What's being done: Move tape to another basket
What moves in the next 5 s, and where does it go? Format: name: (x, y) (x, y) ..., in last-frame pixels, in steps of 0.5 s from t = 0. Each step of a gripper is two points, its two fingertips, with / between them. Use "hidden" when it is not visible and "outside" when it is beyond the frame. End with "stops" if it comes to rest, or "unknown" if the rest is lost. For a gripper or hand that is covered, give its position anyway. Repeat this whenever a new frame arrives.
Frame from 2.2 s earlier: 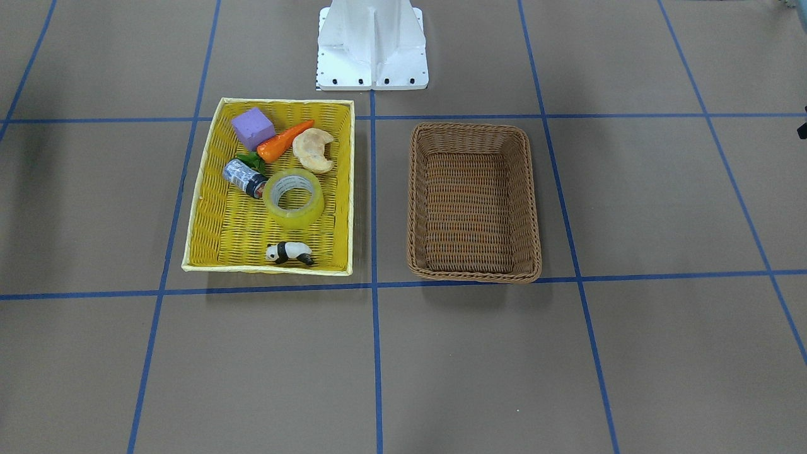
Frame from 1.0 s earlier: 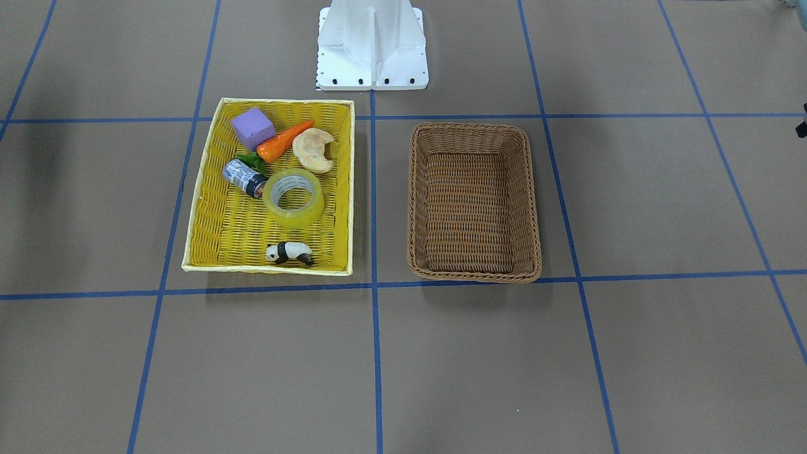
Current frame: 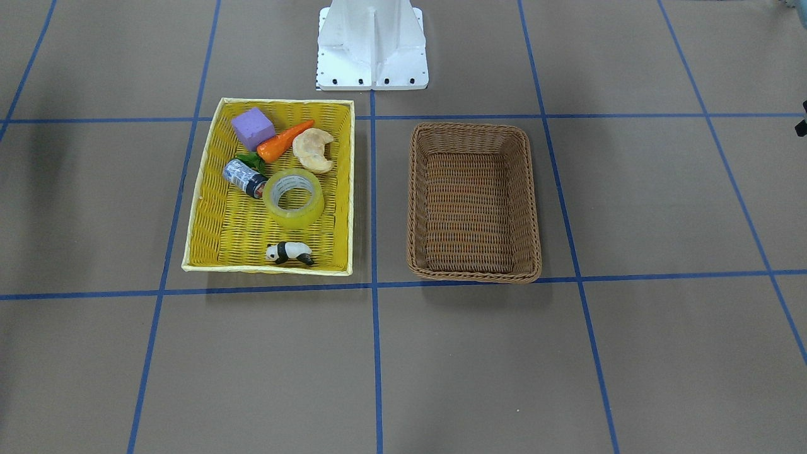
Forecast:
robot's left gripper: outside/(800, 134) outside/(799, 128) outside/(796, 120) outside/(787, 120) outside/(782, 119) stops
robot's right gripper: outside outside outside (124, 196)/(74, 202) (229, 182)/(182, 192) (279, 175)/(234, 187) (291, 188)/(249, 200) (294, 187)/(253, 199) (295, 186)/(258, 197) (285, 191)/(269, 196) (269, 193)/(258, 195)

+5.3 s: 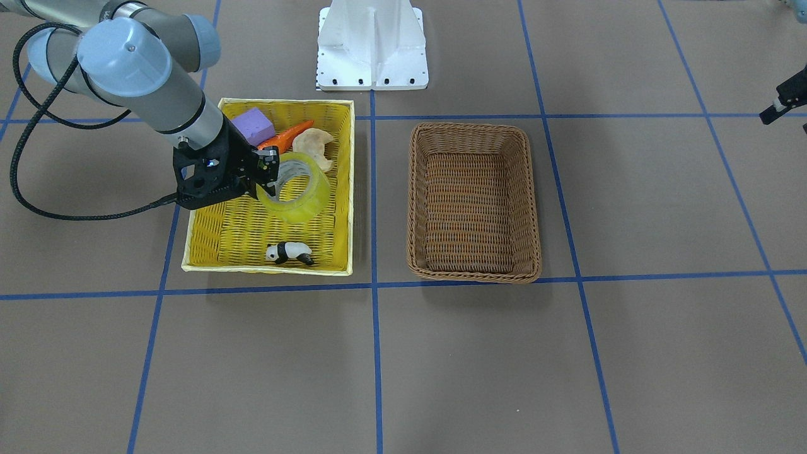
yellow tape roll: (295, 187) (327, 160) (358, 132) (378, 119) (389, 114) (406, 99) (407, 85) (409, 72) (410, 61) (412, 55) (413, 49)
robot's left gripper: (805, 133)/(764, 121) (717, 144)/(683, 126) (669, 144)/(638, 116) (665, 173)/(627, 140) (626, 169)/(592, 142) (568, 153)/(543, 130) (508, 120)/(496, 93) (464, 81)/(458, 56) (456, 63)/(454, 36) (441, 44)/(453, 20) (436, 48)/(448, 24)
robot's right gripper: (273, 189)/(262, 191) (317, 161)/(308, 164) (349, 129)/(341, 133) (362, 124)/(354, 128) (370, 123)/(363, 127) (391, 107)/(384, 112) (404, 82)/(398, 87) (408, 68)/(404, 73) (400, 73)/(397, 78) (399, 66)/(397, 71) (406, 57)/(405, 62)

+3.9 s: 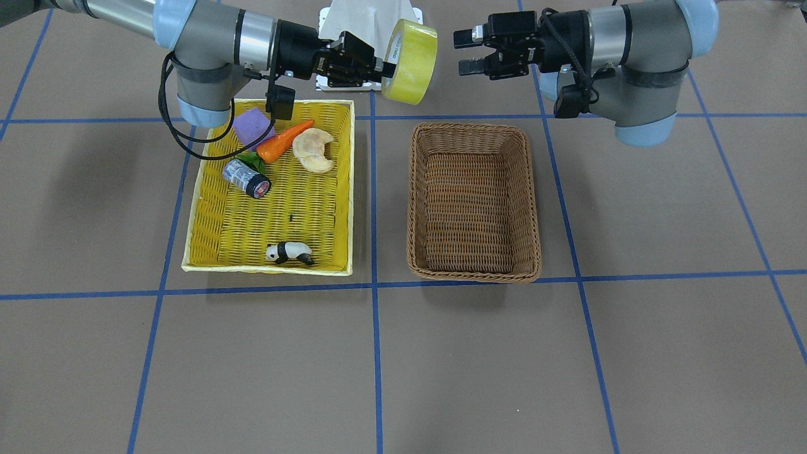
yellow tape roll: (410, 62) (411, 56) (413, 50) (417, 46) (423, 45) (427, 53) (431, 73) (435, 92) (449, 109) (466, 124) (483, 140)
robot's left gripper: (458, 67)/(453, 41) (442, 45)/(454, 20) (438, 47)/(450, 24) (428, 46)/(439, 22) (422, 46)/(431, 23) (416, 38)/(419, 29) (419, 39)/(421, 33) (427, 79)/(427, 74) (437, 112)/(432, 108) (459, 134)/(451, 132) (470, 142)/(461, 140)
robot's right gripper: (402, 71)/(398, 77) (399, 68)/(396, 74) (404, 58)/(402, 63) (413, 55)/(412, 60) (419, 55)/(418, 60) (422, 56)/(420, 61) (417, 53)/(411, 71) (381, 75)/(375, 97) (323, 132)/(311, 157) (244, 181)/(229, 201) (161, 203)/(140, 221)

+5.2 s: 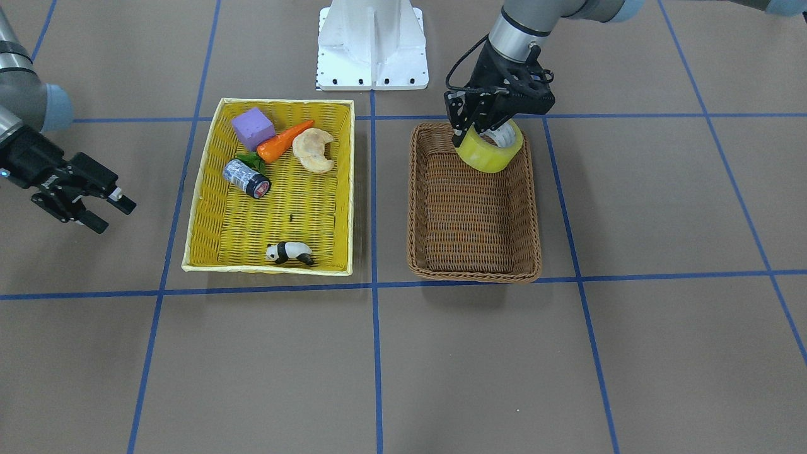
yellow tape roll: (488, 145) (486, 165) (485, 185) (482, 197) stops
robot's left gripper: (467, 145)/(457, 144) (462, 170)/(452, 170) (466, 190)/(456, 191) (466, 203)/(457, 204) (475, 202)/(450, 204) (500, 184)/(456, 187) (604, 159)/(554, 156) (775, 174)/(718, 164) outside/(789, 159) outside/(782, 156) outside/(783, 155)
robot's right gripper: (130, 206)/(104, 223) (59, 219)/(19, 233) (2, 220)/outside outside outside outside outside outside outside outside outside

